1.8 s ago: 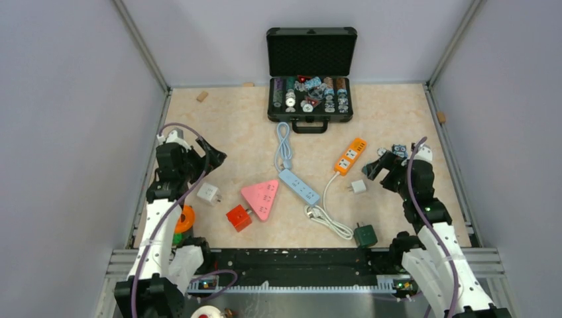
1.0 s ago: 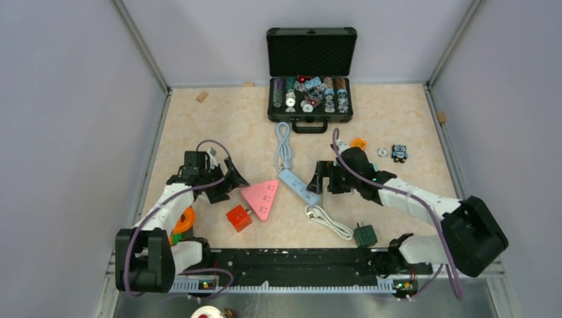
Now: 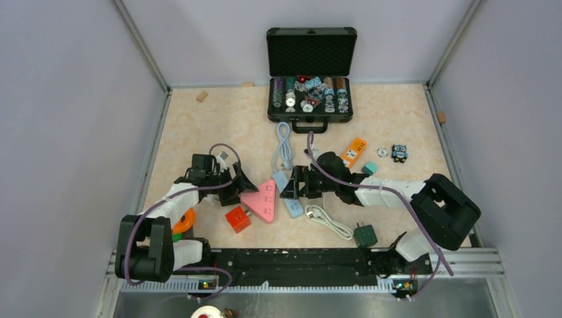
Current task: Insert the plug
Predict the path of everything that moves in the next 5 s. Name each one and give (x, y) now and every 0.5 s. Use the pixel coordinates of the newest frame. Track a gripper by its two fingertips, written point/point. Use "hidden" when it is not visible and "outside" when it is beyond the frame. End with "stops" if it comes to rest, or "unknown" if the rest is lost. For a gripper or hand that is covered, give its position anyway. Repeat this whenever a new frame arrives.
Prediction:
pink triangular power strip: (262, 200) (266, 198) (267, 196) (269, 185) (273, 176) (279, 175) (300, 177) (321, 179) (320, 181) (311, 183) (298, 186)
light blue power strip: (288, 194) (286, 195) (286, 195) (287, 196) (287, 196) (287, 196) (287, 196) (287, 196) (281, 199) (272, 203) (266, 206)
robot's left gripper: (244, 199)/(258, 190) (252, 193)/(259, 187) (256, 191)/(259, 188) (251, 177)/(254, 175) (257, 171)/(258, 170) (256, 174)/(261, 173) (257, 195)/(272, 188) (273, 200)/(295, 196) (279, 194)/(292, 193) (256, 198)/(279, 199) (246, 184)/(266, 180)
robot's right gripper: (280, 196)/(296, 195) (278, 197)/(292, 197) (279, 198)/(293, 198) (278, 192)/(291, 190) (281, 188)/(285, 185) (281, 182)/(281, 182) (316, 176)/(319, 177) (328, 185)/(331, 185) (330, 185)/(334, 186) (319, 187)/(323, 189) (299, 194)/(302, 196)

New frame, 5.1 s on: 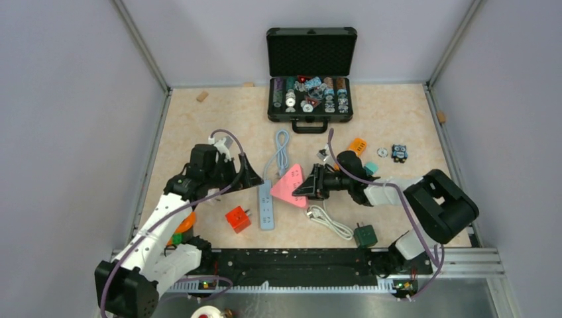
pink triangular power strip: (292, 187) (280, 184) (277, 189) (277, 191) (277, 192) (277, 192) (277, 193) (278, 193) (282, 198) stops
robot's left gripper: (244, 186)/(262, 181) (234, 183)/(255, 180) (234, 184)/(255, 181) (234, 184)/(255, 181) (234, 185)/(255, 181) (242, 191)/(259, 187) (253, 199)/(263, 196) (258, 196)/(260, 196) (272, 187)/(274, 186) (247, 195)/(268, 192) (243, 194)/(266, 192)
robot's right gripper: (293, 194)/(296, 196) (280, 191)/(282, 194) (280, 196)/(282, 199) (280, 199)/(282, 201) (280, 201)/(282, 203) (280, 201)/(282, 203) (280, 202)/(283, 203) (281, 201)/(284, 202) (283, 203)/(292, 206) (285, 198)/(299, 199) (297, 196)/(315, 196)

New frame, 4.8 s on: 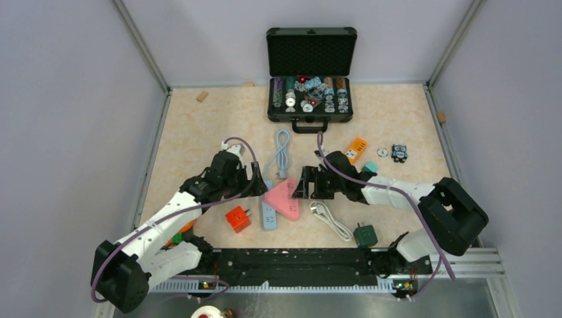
red cube plug adapter: (238, 219) (238, 219) (238, 219) (238, 219) (238, 219) (242, 214) (261, 205) (275, 203) (283, 203) stops
robot's left gripper: (244, 191)/(266, 189) (235, 197)/(260, 194) (235, 205)/(261, 210) (222, 207)/(249, 208) (223, 223)/(248, 215) (232, 218)/(248, 212) (252, 202)/(266, 202) (271, 200)/(283, 200) (276, 203)/(288, 201) stops
robot's right gripper: (293, 196)/(310, 196) (303, 192)/(321, 192) (312, 195)/(330, 196) (322, 200)/(342, 201) (321, 202)/(340, 202) (320, 200)/(339, 200) (311, 196)/(325, 191) (302, 197)/(313, 186) (297, 208)/(305, 189) (294, 217)/(299, 192) (284, 211)/(294, 187)

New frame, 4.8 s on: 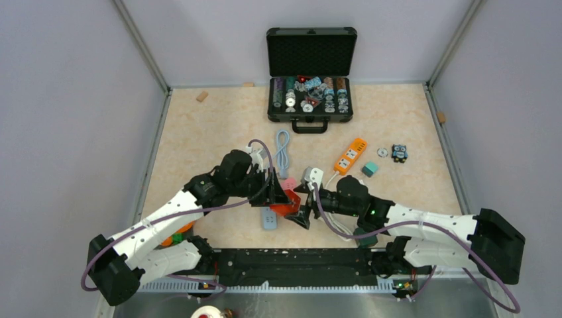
red cube plug adapter: (286, 203) (289, 201) (291, 198) (292, 197) (292, 197) (293, 190) (297, 188) (299, 189) (299, 188) (297, 187) (288, 192)
robot's left gripper: (278, 203)/(290, 201) (279, 202)/(291, 200) (273, 197)/(291, 196) (281, 193)/(288, 190) (285, 194)/(288, 194) (262, 177)/(277, 187) (256, 176)/(267, 204) (273, 172)/(279, 204) (294, 178)/(297, 208) (299, 177)/(302, 197) (283, 179)/(289, 197)
robot's right gripper: (284, 215)/(292, 190) (283, 210)/(288, 192) (287, 211)/(291, 195) (294, 208)/(298, 188) (292, 209)/(295, 189) (292, 196)/(296, 181) (300, 195)/(302, 188) (304, 189)/(300, 188) (304, 186)/(298, 188) (304, 184)/(298, 187) (306, 193)/(304, 199)

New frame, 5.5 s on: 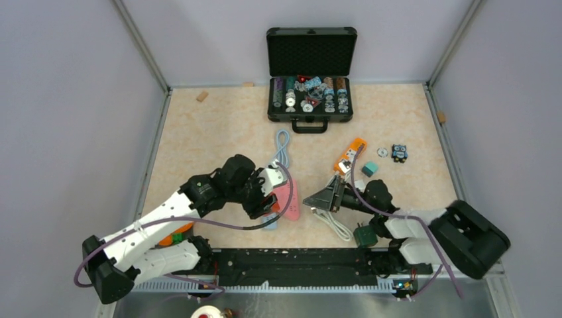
red cube plug adapter: (269, 205) (271, 207) (274, 210) (274, 211) (273, 213) stops
robot's left gripper: (264, 195)/(270, 211) (265, 194)/(270, 210) (272, 199)/(276, 215) (274, 204)/(278, 221) (272, 205)/(276, 221) (272, 206)/(276, 223) (271, 207)/(275, 223) (272, 207)/(276, 224) (271, 207)/(275, 224) (269, 209)/(273, 225) (271, 206)/(278, 220)
robot's right gripper: (303, 200)/(307, 201) (314, 203)/(328, 201) (329, 205)/(347, 204) (330, 205)/(348, 204) (330, 205)/(348, 204) (330, 206)/(348, 205) stops

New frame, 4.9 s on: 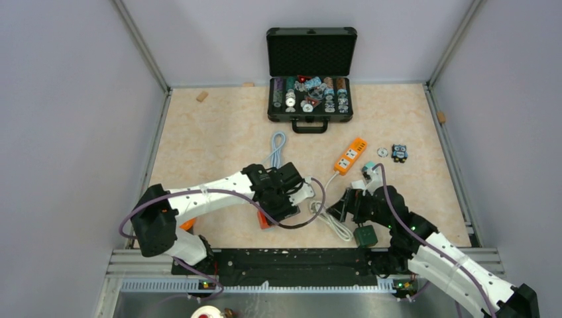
pink triangular power strip: hidden (281, 195) (281, 195) hidden hidden hidden (262, 195) (266, 200) stops
light blue power strip: (264, 204) (267, 200) (267, 200) (264, 202) (262, 205) (260, 209) (258, 213) (263, 218) stops
red cube plug adapter: (268, 216) (278, 211) (278, 210) (277, 213) (277, 215) (278, 217) (279, 220) hidden hidden hidden (283, 224)
robot's left gripper: (269, 207)/(275, 222) (277, 198)/(287, 211) (278, 198)/(288, 210) (274, 202)/(286, 212) (271, 205)/(285, 213) (271, 207)/(286, 215) (276, 207)/(292, 213) (278, 214)/(295, 219) (270, 206)/(295, 216) (247, 220)/(265, 220) (243, 218)/(266, 221)
robot's right gripper: (327, 209)/(345, 208) (326, 209)/(344, 208) (323, 207)/(340, 206) (316, 206)/(329, 205) (307, 212)/(321, 211) (306, 211)/(320, 209) (307, 211)/(321, 209) (308, 211)/(322, 209) (307, 209)/(322, 205) (279, 216)/(291, 202) (278, 227)/(283, 216)

